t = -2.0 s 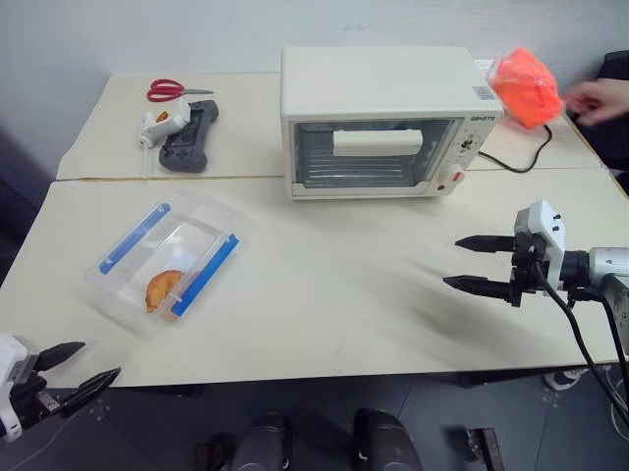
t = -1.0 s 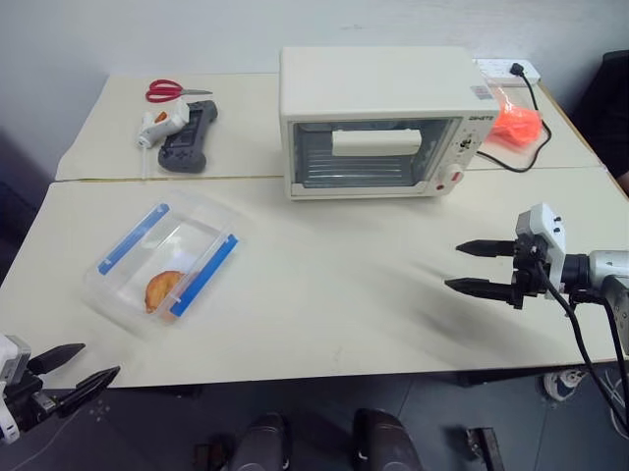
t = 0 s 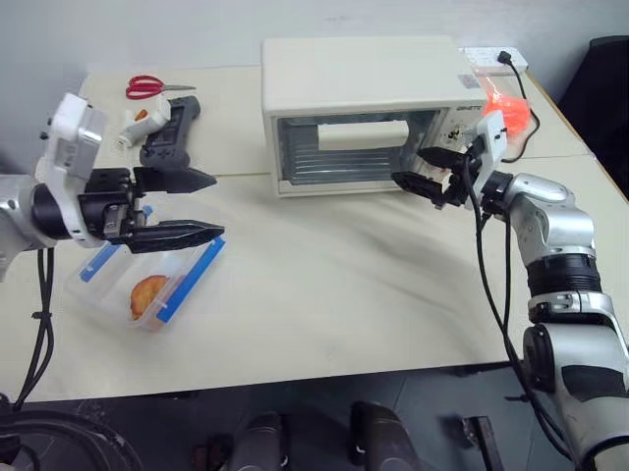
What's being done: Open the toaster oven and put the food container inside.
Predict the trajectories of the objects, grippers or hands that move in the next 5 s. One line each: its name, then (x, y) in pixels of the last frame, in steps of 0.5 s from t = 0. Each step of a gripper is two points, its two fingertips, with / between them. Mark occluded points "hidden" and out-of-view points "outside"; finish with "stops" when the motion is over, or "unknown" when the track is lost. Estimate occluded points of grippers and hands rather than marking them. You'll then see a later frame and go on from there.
clear food container with blue clips: (149, 261) (147, 259) (143, 261) (147, 259) (158, 253) (166, 251) (171, 248) (163, 252) (169, 249) (174, 246) (169, 247)
glass toaster oven door with white handle: (354, 150) (351, 151) (349, 167) (353, 177) (364, 183) (370, 209) (367, 227) (361, 227) (365, 227) stops
plastic bag with orange contents: (503, 113) (498, 114) (492, 112) (497, 114) (512, 117) (519, 121) (525, 123) (515, 119) (522, 122) (528, 126) (523, 124)
left gripper: (217, 181)/(225, 230) (232, 183)/(241, 231) (243, 131)/(258, 179) (275, 138)/(281, 155) (294, 161)/(298, 169) (304, 202)/(309, 207) (288, 214)/(293, 220) (207, 180)/(221, 195) (169, 224)/(181, 241) (130, 268)/(141, 287) (126, 291)/(132, 306)
right gripper: (417, 152)/(391, 176) (391, 131)/(370, 162) (384, 165)/(365, 196) (387, 178)/(365, 209) (404, 187)/(381, 219) (464, 228)/(445, 265) (454, 208)/(436, 249) (435, 194)/(423, 239) (421, 194)/(412, 239) (406, 194)/(402, 239) (406, 191)/(399, 237)

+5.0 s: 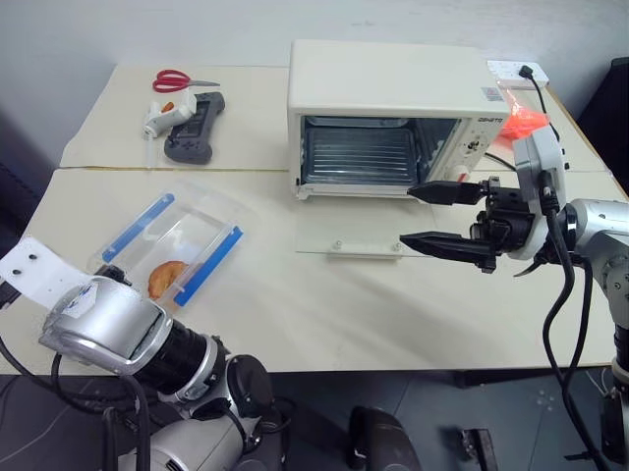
clear food container with blue clips: (169, 247) (182, 254) (209, 238) (293, 208) (344, 211) (359, 209) (358, 213) (358, 213) (357, 202) (356, 174) (355, 151)
left gripper: (126, 291)/(132, 306) (130, 282)/(134, 293) (163, 213)/(157, 229) (245, 175)/(242, 185) (293, 184)/(297, 195) (320, 178)/(319, 187) (274, 91)/(281, 96) (271, 213)/(275, 218) (286, 238)/(289, 242) (304, 185)/(307, 188) (314, 137)/(318, 140)
right gripper: (406, 191)/(399, 237) (406, 186)/(398, 233) (419, 192)/(409, 235) (463, 201)/(444, 238) (471, 204)/(449, 240) (472, 203)/(449, 237) (474, 204)/(450, 238) (413, 255)/(404, 271) (382, 261)/(379, 268) (385, 209)/(382, 215) (387, 167)/(382, 174)

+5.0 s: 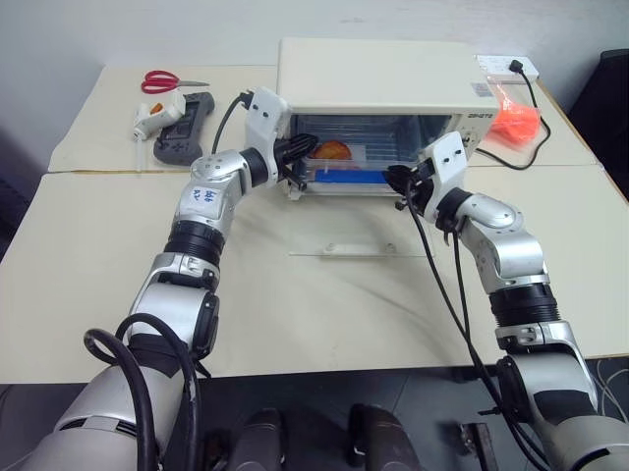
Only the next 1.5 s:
glass toaster oven door with white handle: (359, 227) (359, 224) (359, 222) (361, 209)
left gripper: (314, 137)/(318, 140) (287, 152)/(290, 173) (259, 167)/(261, 205) (243, 180)/(242, 231)
right gripper: (387, 167)/(382, 174) (397, 194)/(393, 200) (408, 222)/(404, 227) (419, 217)/(415, 222)

